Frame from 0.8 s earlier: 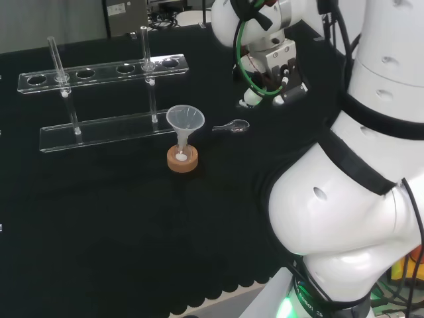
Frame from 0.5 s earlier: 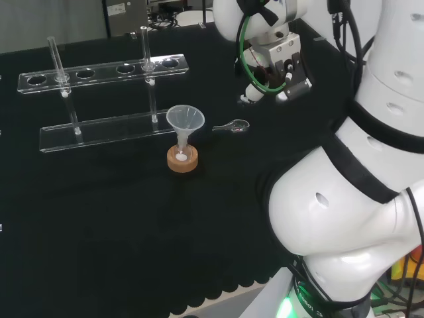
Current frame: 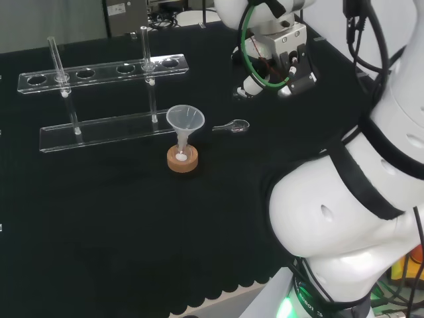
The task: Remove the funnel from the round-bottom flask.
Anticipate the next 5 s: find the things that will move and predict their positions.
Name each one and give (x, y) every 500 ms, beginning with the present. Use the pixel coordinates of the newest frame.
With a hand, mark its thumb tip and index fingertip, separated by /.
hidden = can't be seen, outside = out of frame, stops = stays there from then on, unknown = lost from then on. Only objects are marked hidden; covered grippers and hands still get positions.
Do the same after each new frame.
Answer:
five-fingered robot hand: (236, 93)/(233, 57) (220, 101)/(215, 64) (203, 115)/(196, 73) (188, 127)/(179, 82) (183, 134)/(173, 87) (181, 137)/(169, 90) (182, 139)/(168, 93) (182, 141)/(167, 96) (182, 144)/(165, 99) stops

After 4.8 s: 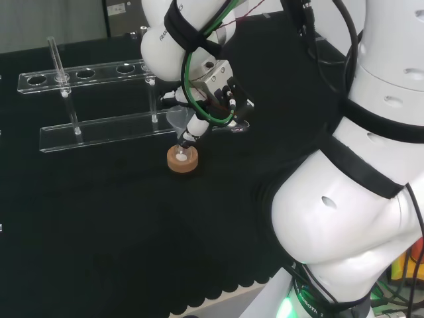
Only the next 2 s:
translucent plastic funnel: (184, 123) (183, 122) (182, 114) (179, 97) (178, 86)
five-fingered robot hand: (182, 144)/(162, 101) (181, 142)/(165, 103) (180, 135)/(165, 97) (178, 119)/(163, 78) (177, 109)/(161, 67)

